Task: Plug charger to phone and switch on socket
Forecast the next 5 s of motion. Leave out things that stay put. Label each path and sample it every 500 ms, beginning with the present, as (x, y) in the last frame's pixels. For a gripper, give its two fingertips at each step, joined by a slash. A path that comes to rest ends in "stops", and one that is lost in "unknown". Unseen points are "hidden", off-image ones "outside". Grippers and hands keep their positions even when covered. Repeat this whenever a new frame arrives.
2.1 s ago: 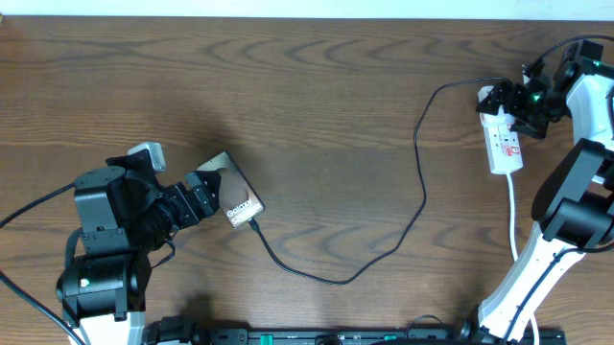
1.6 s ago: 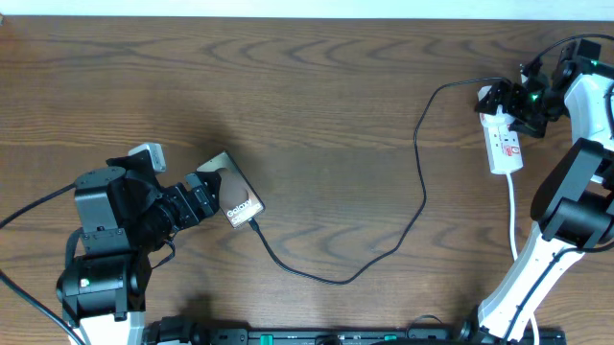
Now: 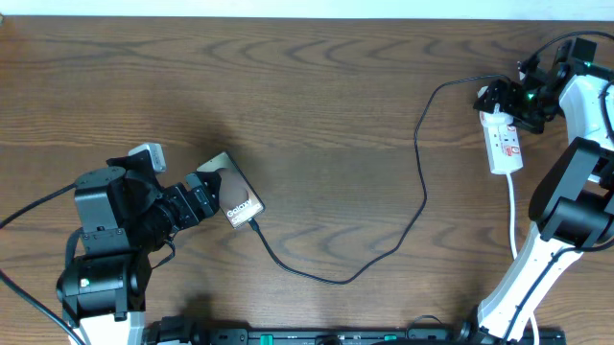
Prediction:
robot's left gripper: (181, 190)/(219, 177) (182, 190)/(219, 177) (182, 190)/(219, 177) (182, 190)/(219, 177) (182, 190)/(219, 177) (182, 191)/(219, 178) (182, 191)/(219, 178) (182, 191)/(219, 178) (182, 191)/(219, 178) (182, 191)/(219, 178) (168, 197)/(210, 192)
robot's right gripper: (475, 106)/(508, 122) (476, 106)/(509, 122) (479, 106)/(511, 124) (478, 107)/(510, 125) (478, 107)/(510, 125) (477, 107)/(509, 124) (476, 106)/(507, 123) (501, 102)/(536, 122) (554, 72)/(604, 105) stops

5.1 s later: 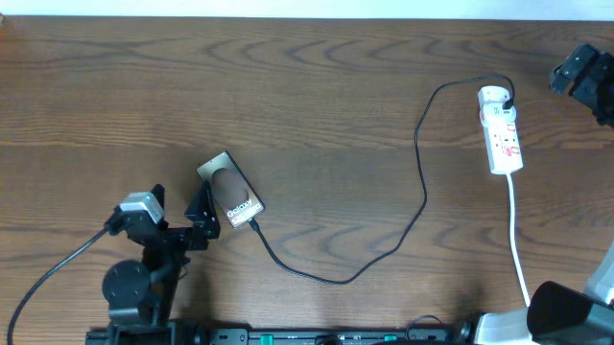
robot's left gripper: (164, 185)/(207, 183) (157, 191)/(199, 187) (161, 200)/(202, 193) stops
robot's right gripper: (555, 73)/(605, 105) (554, 73)/(605, 106) (554, 73)/(605, 106) (554, 73)/(605, 106) (555, 65)/(607, 96) (473, 99)/(536, 96) (448, 172)/(502, 170) (441, 194)/(492, 191) stops

